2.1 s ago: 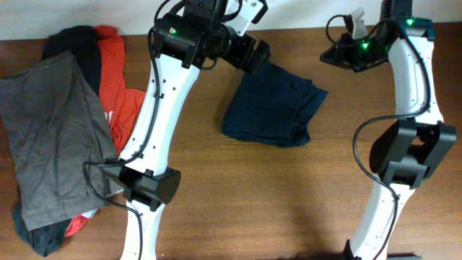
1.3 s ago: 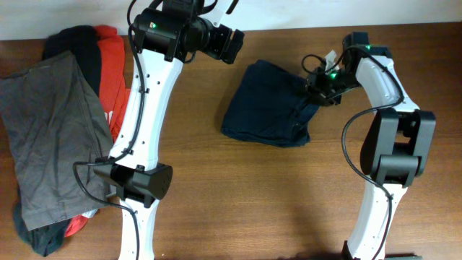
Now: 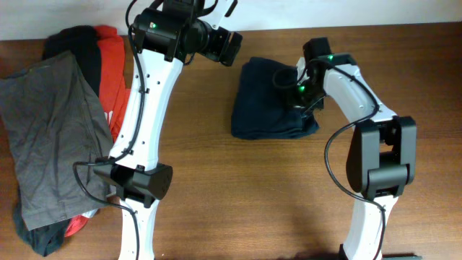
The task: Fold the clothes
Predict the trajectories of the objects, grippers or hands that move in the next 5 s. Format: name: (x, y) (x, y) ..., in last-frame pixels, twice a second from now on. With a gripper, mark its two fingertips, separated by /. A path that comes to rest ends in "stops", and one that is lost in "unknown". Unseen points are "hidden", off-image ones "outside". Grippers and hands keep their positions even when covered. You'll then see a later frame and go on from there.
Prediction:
folded navy garment: (275, 100) (305, 89) (361, 70) (375, 68) (380, 67) stops
robot's left gripper: (204, 31)/(238, 48) (204, 33)/(238, 49) (204, 32)/(238, 49) (204, 31)/(238, 48) (204, 31)/(238, 47) (197, 22)/(232, 39) (143, 9)/(182, 19) (132, 9)/(172, 18) stops
robot's right gripper: (289, 108)/(293, 108) (318, 102)/(319, 103) (365, 88)/(365, 88) (374, 81)/(373, 81) (382, 54)/(381, 83) outside/(413, 1) (252, 52)/(273, 44) (239, 72)/(260, 65) (299, 99)/(338, 79) (319, 158)/(358, 146) (314, 168)/(351, 156)

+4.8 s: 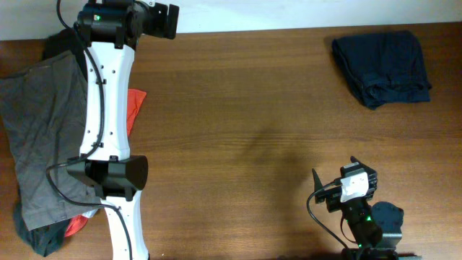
robot's left gripper: (132, 10)/(172, 19) (132, 10)/(172, 19) (132, 10)/(172, 19) (132, 10)/(172, 19) (137, 21)/(175, 30) (130, 18)/(171, 27) (121, 73)/(161, 79) (119, 135)/(159, 139) (110, 155)/(152, 156) (111, 160)/(153, 161) (112, 166)/(153, 167)
robot's right gripper: (314, 169)/(350, 158) (315, 165)/(352, 153) (322, 158)/(360, 153) stops

